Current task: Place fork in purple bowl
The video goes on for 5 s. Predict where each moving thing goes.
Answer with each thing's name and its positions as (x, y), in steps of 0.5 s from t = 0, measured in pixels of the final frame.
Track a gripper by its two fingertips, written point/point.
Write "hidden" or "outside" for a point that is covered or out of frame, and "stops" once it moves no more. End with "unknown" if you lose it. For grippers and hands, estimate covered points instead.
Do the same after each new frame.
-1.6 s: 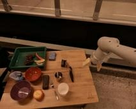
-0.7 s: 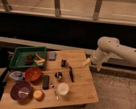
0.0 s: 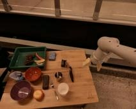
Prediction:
robot's right gripper: (84, 67)/(98, 70) (80, 67)/(94, 69) (67, 69)/(81, 68) (60, 76)/(73, 72) (60, 76)/(73, 72) (53, 78)/(66, 72) (49, 82)/(63, 75) (48, 87)/(61, 80) (47, 88)/(60, 81) (47, 88)/(60, 83) (47, 91)/(60, 85)

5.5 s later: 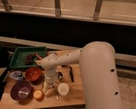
metal fork: (55, 91) (55, 91) (55, 91) (55, 91) (55, 92) (55, 92) (53, 93) (54, 89) (57, 82) (51, 80) (43, 78)
robot's right gripper: (46, 93)/(60, 86) (46, 93)/(60, 86) (47, 93)/(61, 86) (48, 94)/(62, 88) (52, 93)/(60, 89) (55, 91)/(56, 90) (54, 92)/(55, 91) (55, 88)/(56, 88) (58, 81)/(59, 81) (53, 77)/(54, 77) (44, 75)/(45, 75)

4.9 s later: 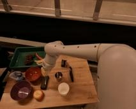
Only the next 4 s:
metal fork: (45, 78) (33, 78) (33, 78) (31, 82) (27, 83) (23, 87) (22, 89) (22, 90) (24, 88)
robot's right gripper: (47, 75)/(47, 75) (34, 76)/(35, 76) (34, 76)/(35, 76) (32, 80)/(33, 80) (28, 81)/(29, 81) (23, 85)/(24, 85) (18, 91)/(26, 86) (16, 92)/(28, 85) (17, 90)/(29, 83)

